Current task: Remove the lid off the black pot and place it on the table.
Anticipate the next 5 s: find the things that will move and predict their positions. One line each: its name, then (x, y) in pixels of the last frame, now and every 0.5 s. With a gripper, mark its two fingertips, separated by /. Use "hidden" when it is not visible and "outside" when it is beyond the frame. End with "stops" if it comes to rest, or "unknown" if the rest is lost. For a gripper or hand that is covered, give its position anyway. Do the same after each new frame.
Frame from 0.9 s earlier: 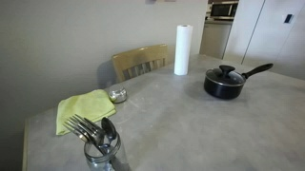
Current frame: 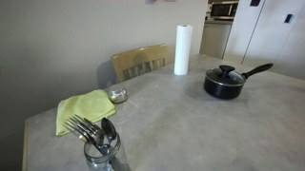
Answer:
gripper: (253, 6)/outside (242, 16)/(251, 10) (228, 30)/(233, 30) (220, 52)/(222, 59) (225, 56)/(225, 64) (239, 62)/(239, 69) (234, 65)/(234, 70) (231, 66)/(237, 71) (227, 68)/(234, 75) (226, 70)/(230, 76) (224, 71)/(226, 74)

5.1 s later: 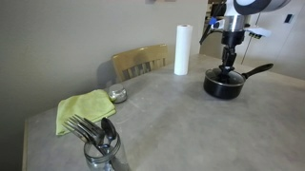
glass lid with black knob: (225, 76) (222, 69) (221, 68) (215, 84) (202, 103) (204, 116) (205, 120) (208, 122) (211, 123) stops
gripper: (224, 70)/(226, 74) (221, 62)/(222, 65) (220, 59)/(220, 62) (214, 74)/(212, 78) (203, 93)/(198, 98) (205, 108)/(200, 113) (206, 109)/(200, 114) (209, 111)/(204, 117) (211, 113)/(207, 118) (213, 110)/(207, 119) (218, 93)/(212, 105)

